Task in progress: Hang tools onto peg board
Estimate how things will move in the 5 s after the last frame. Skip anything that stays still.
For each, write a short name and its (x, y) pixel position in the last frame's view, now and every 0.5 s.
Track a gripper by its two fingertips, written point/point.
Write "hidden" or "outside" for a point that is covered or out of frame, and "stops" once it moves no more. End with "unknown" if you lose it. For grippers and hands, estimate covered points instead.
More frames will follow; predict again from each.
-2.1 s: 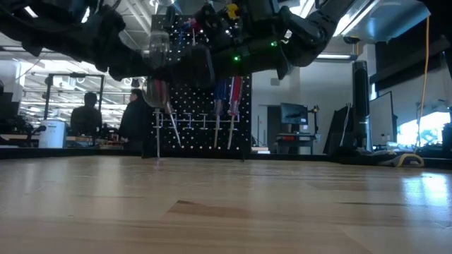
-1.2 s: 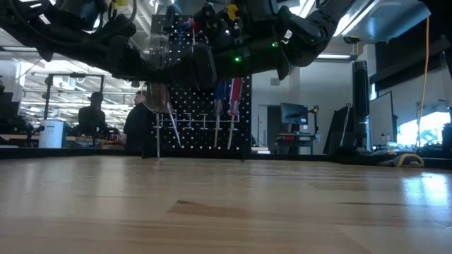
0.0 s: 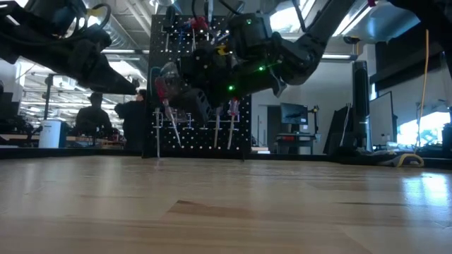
clear safety glasses: (173, 92) (184, 106) (186, 112) (183, 108) (186, 117) (188, 124) (188, 128) (189, 131) (190, 134) stops
robot's right gripper: (173, 101)/(174, 100) (184, 113)/(185, 112) (186, 120)/(187, 118) (184, 116)/(186, 114) (186, 124)/(187, 123) (186, 122)/(188, 121) (188, 125)/(190, 124) (189, 137)/(191, 136) (188, 132)/(194, 132) (187, 132)/(195, 132) (192, 124)/(200, 123)

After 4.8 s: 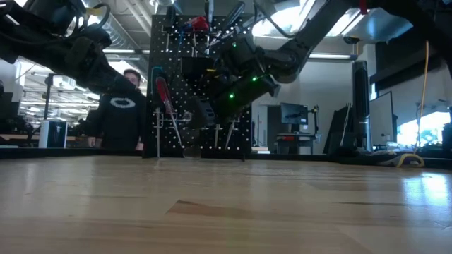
clear safety glasses: (190, 135) (190, 135) (190, 137) (185, 137) stops
robot's left gripper: (135, 91)/(134, 87) (135, 91)/(134, 87) (135, 90)/(134, 86) (136, 89)/(135, 85) (136, 89)/(135, 85) (136, 89)/(135, 85) (137, 76)/(135, 69) (124, 47)/(121, 41) (116, 54)/(116, 54) (116, 55)/(116, 55) (115, 62)/(115, 61)
robot's right gripper: (189, 125)/(197, 124) (189, 124)/(197, 124) (190, 125)/(193, 125) (189, 118)/(189, 118) (197, 120)/(197, 120) (196, 120)/(202, 120) (203, 95)/(208, 96) (233, 69)/(234, 72) (284, 65)/(284, 66) (323, 70)/(323, 70) (335, 67)/(335, 67)

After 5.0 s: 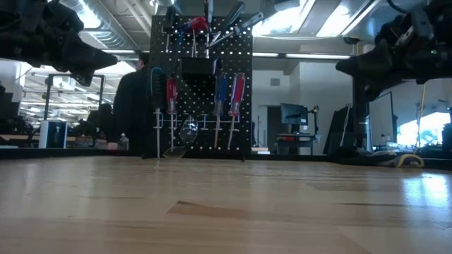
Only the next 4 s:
robot's left gripper: (115, 62)/(115, 61) (118, 67)/(118, 67) (124, 67)/(124, 67) stops
robot's right gripper: (335, 67)/(335, 67) (350, 58)/(350, 58) (348, 68)/(348, 68) (357, 62)/(356, 63) stops

